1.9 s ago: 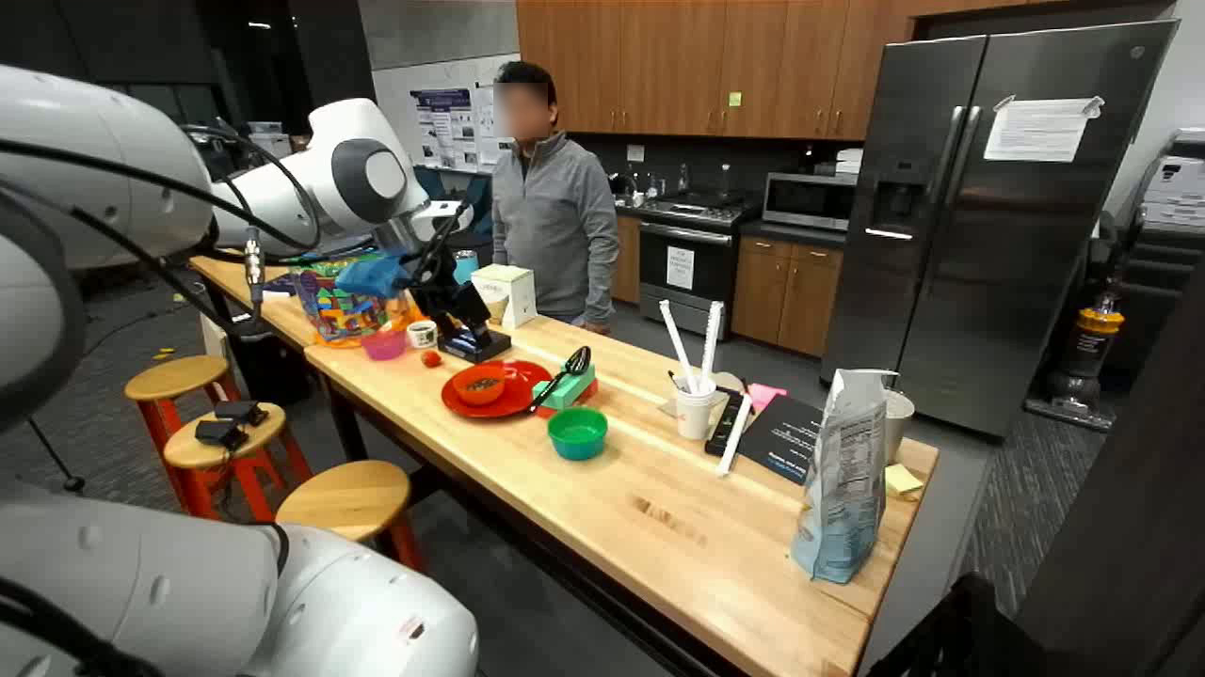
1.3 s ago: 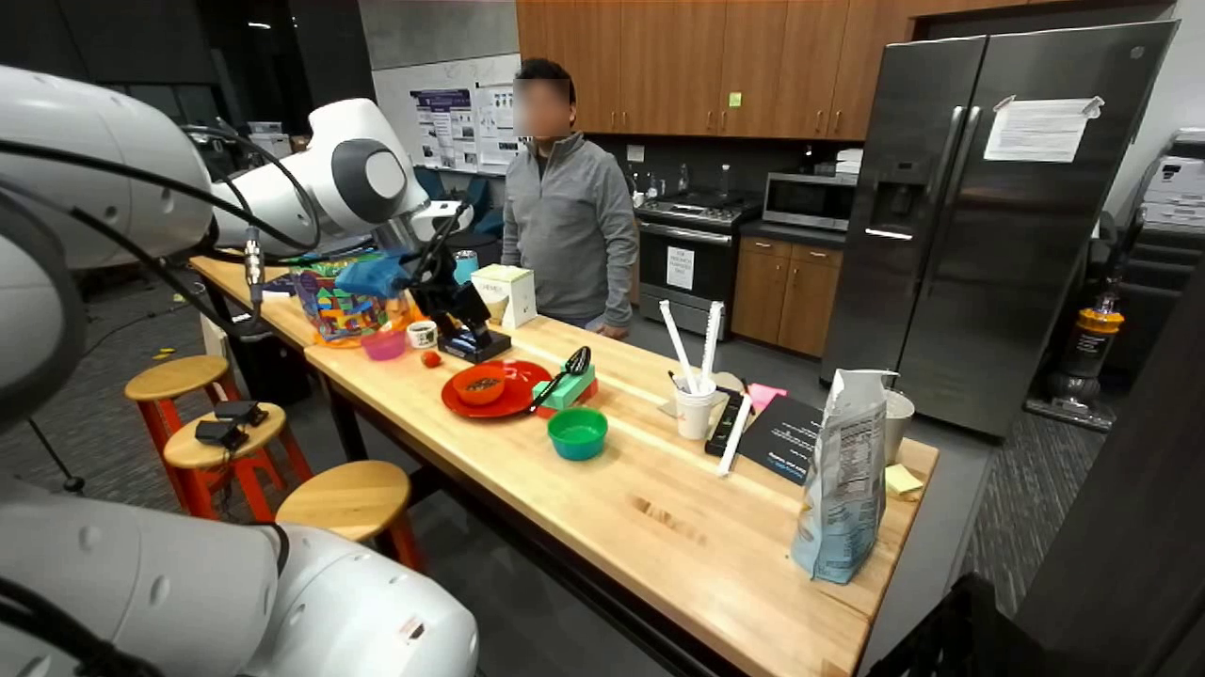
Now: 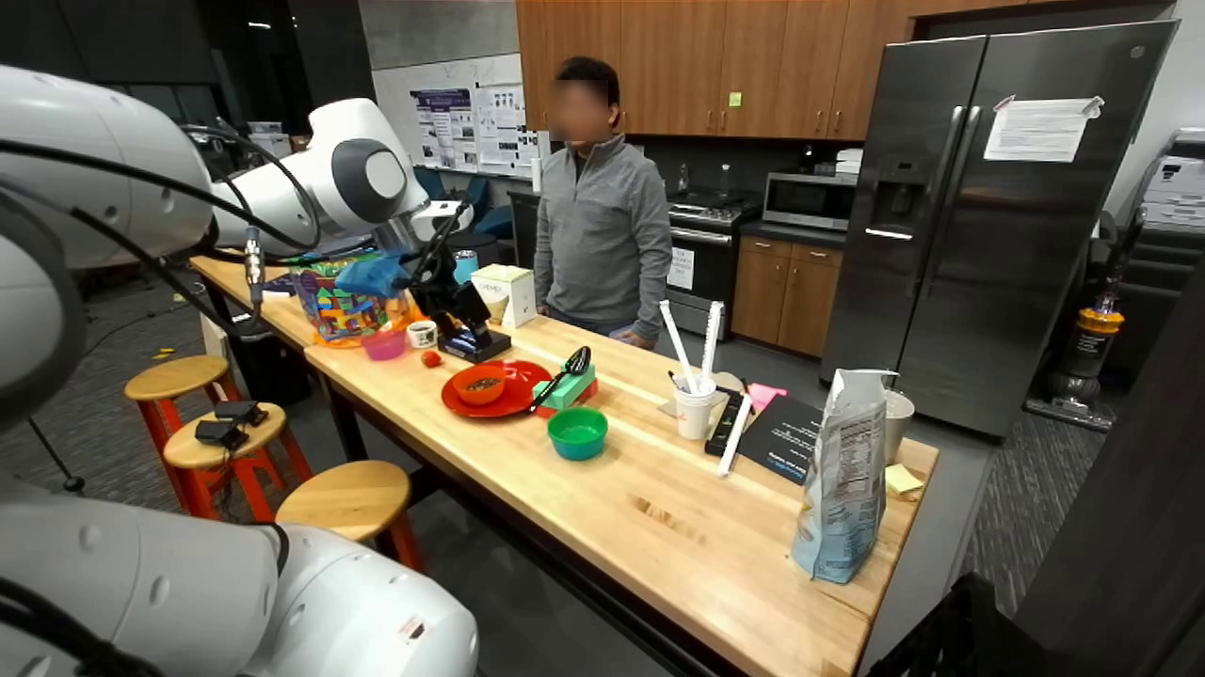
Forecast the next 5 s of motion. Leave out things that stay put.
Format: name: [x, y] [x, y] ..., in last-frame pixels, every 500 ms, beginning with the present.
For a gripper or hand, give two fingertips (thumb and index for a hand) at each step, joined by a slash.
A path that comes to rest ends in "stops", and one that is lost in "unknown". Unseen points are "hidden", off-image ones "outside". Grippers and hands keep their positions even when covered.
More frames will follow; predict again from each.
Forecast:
hand on the left: [546, 318]/[542, 325] [544, 316]/[540, 324] [529, 312]/[526, 319] [513, 307]/[510, 315] [506, 307]/[502, 314] [508, 307]/[505, 314] [520, 304]/[516, 312] [535, 301]/[531, 310] [550, 298]/[546, 307] [555, 290]/[551, 298] [556, 286]/[552, 294]
hand on the right: [625, 338]/[629, 348] [623, 338]/[627, 348] [616, 338]/[620, 346] [605, 331]/[609, 340] [598, 329]/[602, 337] [599, 328]/[604, 337] [605, 326]/[610, 335] [612, 324]/[616, 333] [619, 322]/[622, 331] [610, 314]/[614, 324] [603, 310]/[607, 320]

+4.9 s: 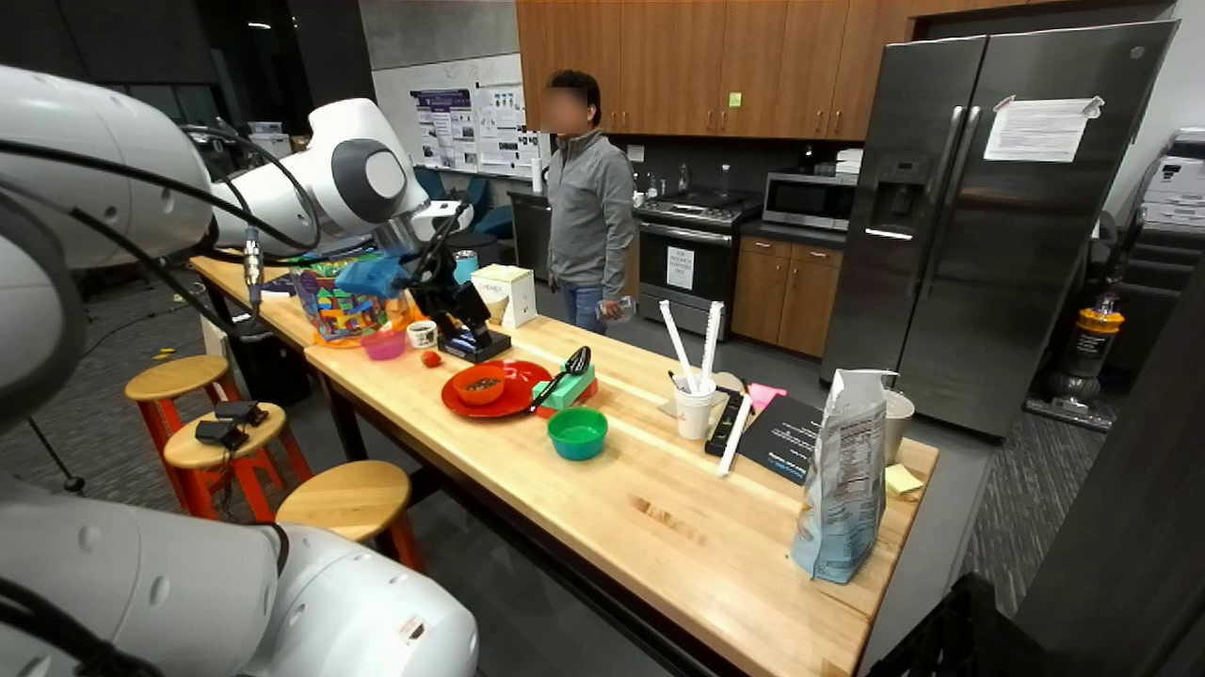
hand on the left: [557, 284]/[554, 292] [551, 291]/[547, 299] [544, 297]/[540, 307] [523, 297]/[519, 306] [500, 296]/[496, 304] [482, 292]/[478, 301] [476, 292]/[473, 301] [489, 299]/[485, 308] [499, 303]/[495, 311] [509, 306]/[506, 314] outside
hand on the right: [602, 308]/[606, 318] [605, 316]/[609, 325] [608, 323]/[612, 333] [582, 318]/[586, 328] [556, 312]/[561, 321] [543, 308]/[549, 316] [540, 307]/[546, 316] [554, 314]/[558, 321] [572, 319]/[577, 328] [590, 325]/[596, 334] [578, 322]/[584, 330]
gripper: [490, 348]/[458, 341] [490, 348]/[458, 341] [490, 348]/[458, 341] [490, 348]/[458, 341] [487, 349]/[454, 344] [483, 349]/[438, 349] [472, 374]/[421, 370] [488, 399]/[439, 394] [496, 410]/[449, 404] [529, 400]/[483, 398] [539, 379]/[496, 375]

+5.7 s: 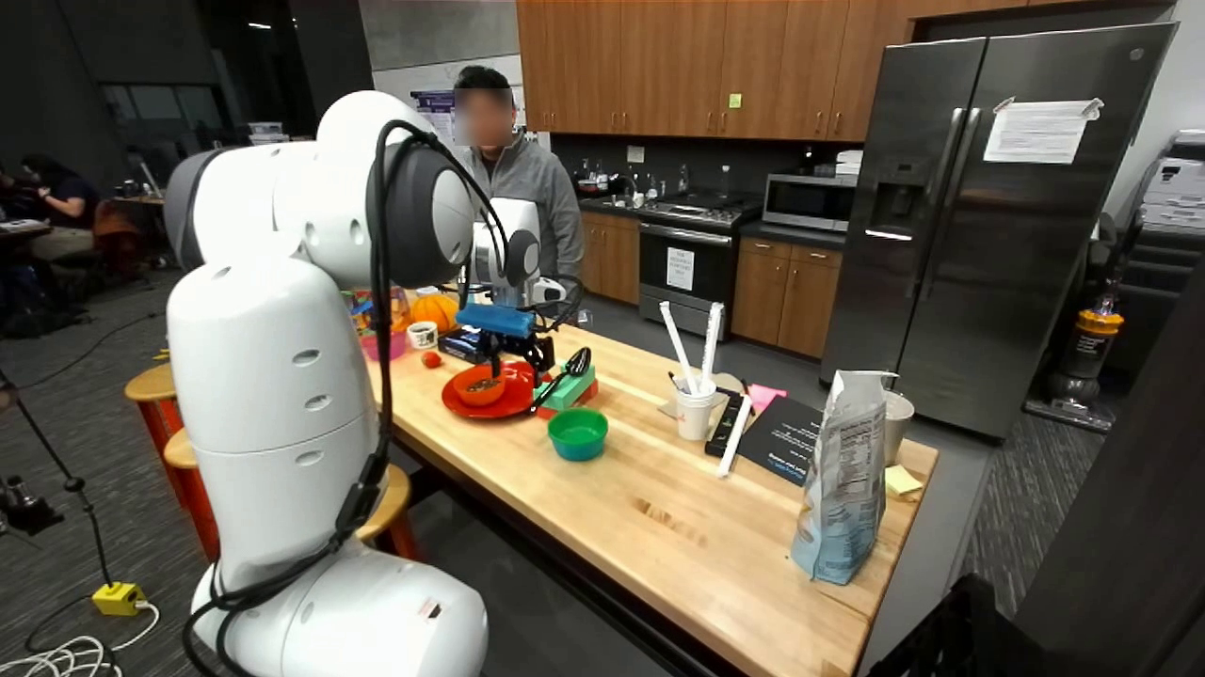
hand on the right: [557, 316]/[563, 323] [550, 314]/[555, 322] [548, 314]/[554, 322] [551, 314]/[556, 322] [559, 313]/[564, 320] [566, 313]/[572, 321] [573, 316]/[579, 323] [585, 321]/[590, 330] [591, 325]/[596, 335] [581, 320]/[586, 329] [575, 316]/[581, 326]
gripper: [538, 388]/[500, 379] [543, 398]/[507, 388] [545, 401]/[509, 390] [544, 402]/[508, 391] [545, 404]/[509, 394] [561, 396]/[525, 385] [555, 394]/[520, 379] [552, 405]/[517, 390] [551, 411]/[514, 397] [556, 415]/[519, 402] [563, 406]/[527, 394]

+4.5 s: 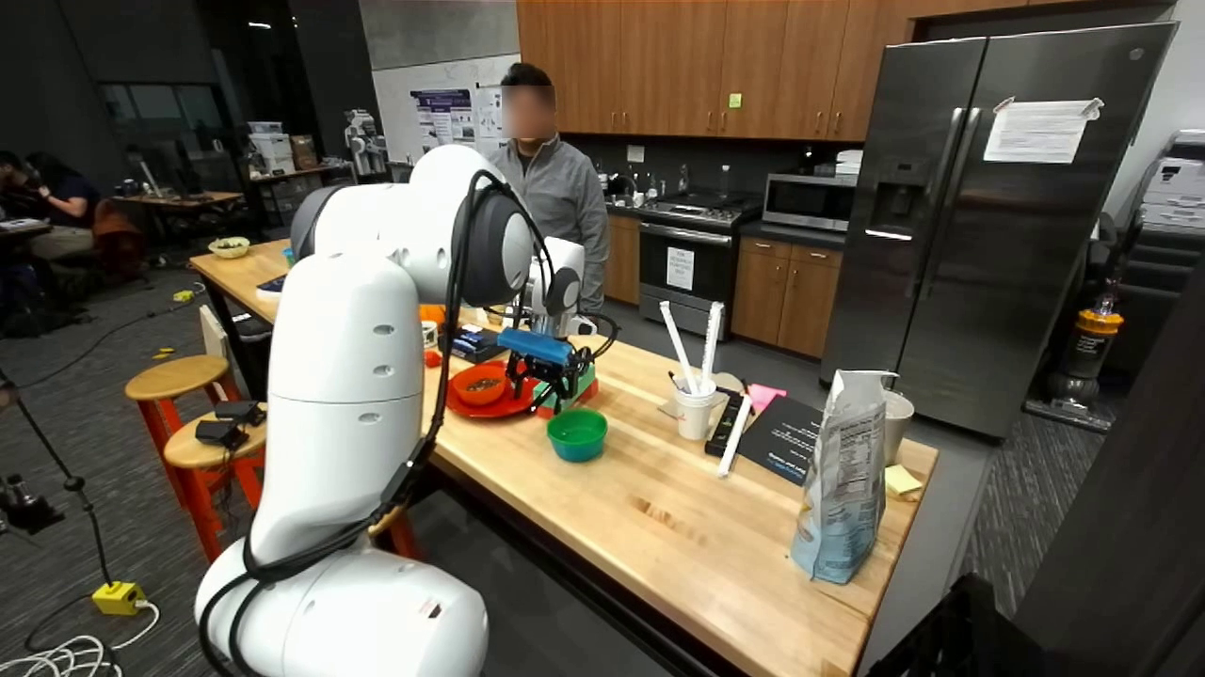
black slotted spoon: [561, 376] [559, 380] [555, 380] [553, 375] [550, 365] [517, 342] [499, 336] [488, 338] stops
gripper: [557, 414]/[521, 401] [563, 406]/[527, 394] [551, 410]/[534, 403] [543, 405]/[542, 405] [545, 392]/[543, 392] [510, 369]/[508, 369] [484, 360]/[483, 359] [473, 359]/[471, 358] stops

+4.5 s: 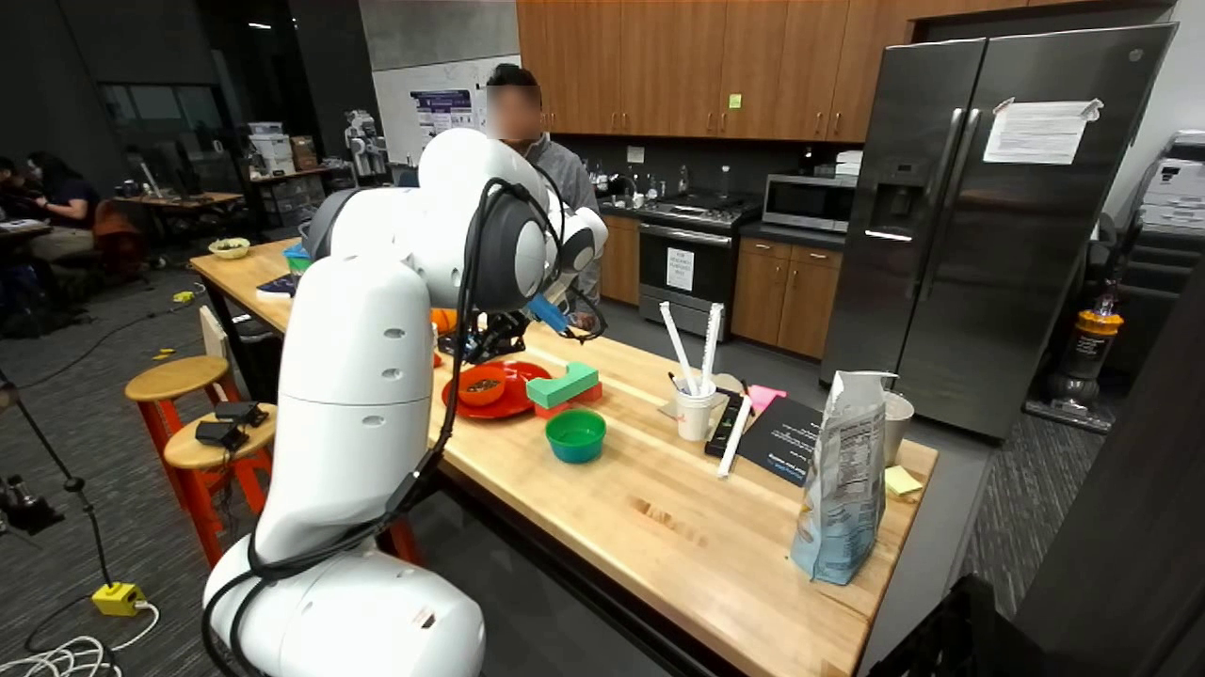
black slotted spoon: [484, 342] [483, 343] [482, 344] [482, 344] [481, 348] [473, 360] [482, 365] [481, 366] [480, 367] [475, 367] [460, 375]
hand on the right: [572, 320]/[578, 329] [568, 318]/[574, 327] [565, 316]/[571, 325] [569, 317]/[575, 327] [581, 324]/[587, 333] [591, 325]/[597, 335] [593, 327]/[599, 337] [589, 326]/[594, 336] [584, 325]/[590, 335] [561, 317]/[566, 326] [529, 298]/[532, 309]
gripper: [470, 364]/[468, 362] [470, 363]/[468, 362] [470, 368]/[468, 367] [470, 368]/[469, 367] [468, 372]/[466, 371] [460, 384]/[459, 383] [472, 389]/[470, 388] [476, 386]/[474, 385] [480, 390]/[478, 389] [483, 397]/[481, 396] [458, 417]/[456, 417]

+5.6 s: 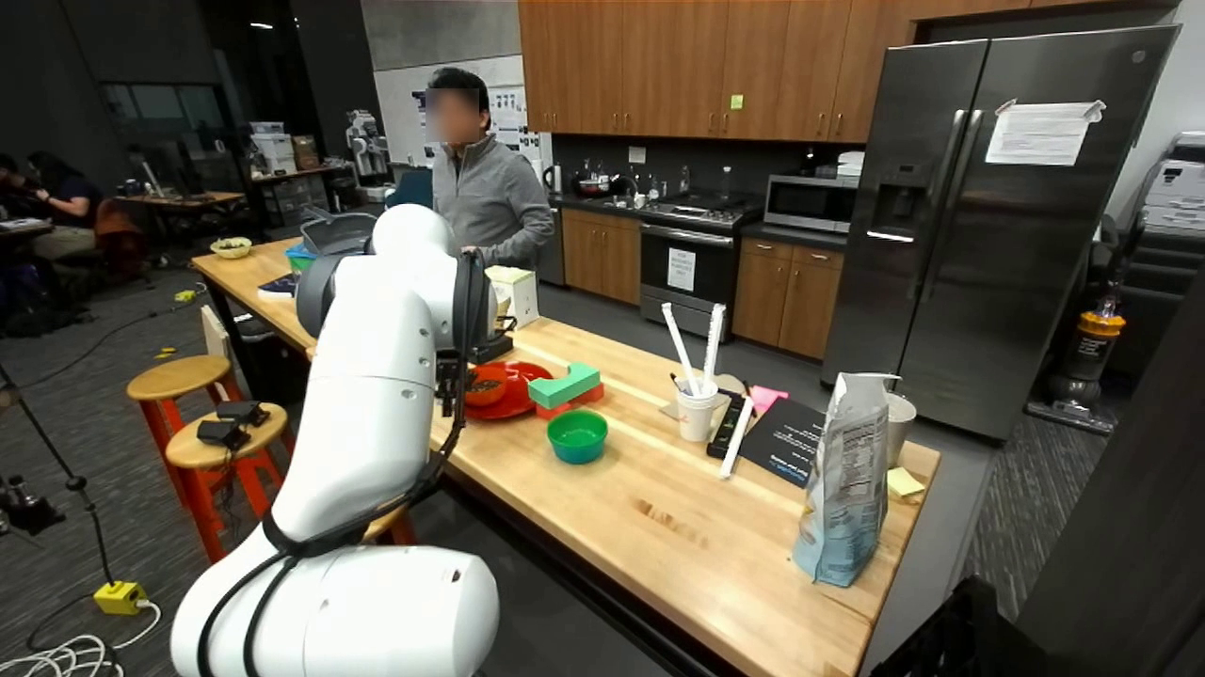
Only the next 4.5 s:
black slotted spoon: [452, 376] [483, 356] [498, 359] [508, 370] hidden hidden hidden hidden hidden hidden
gripper: [449, 417]/[447, 418] [505, 362]/[503, 362] [514, 374]/[513, 374] [521, 383]/[519, 383] [521, 382]/[520, 382] [517, 385]/[515, 385] [509, 389]/[507, 389] stops

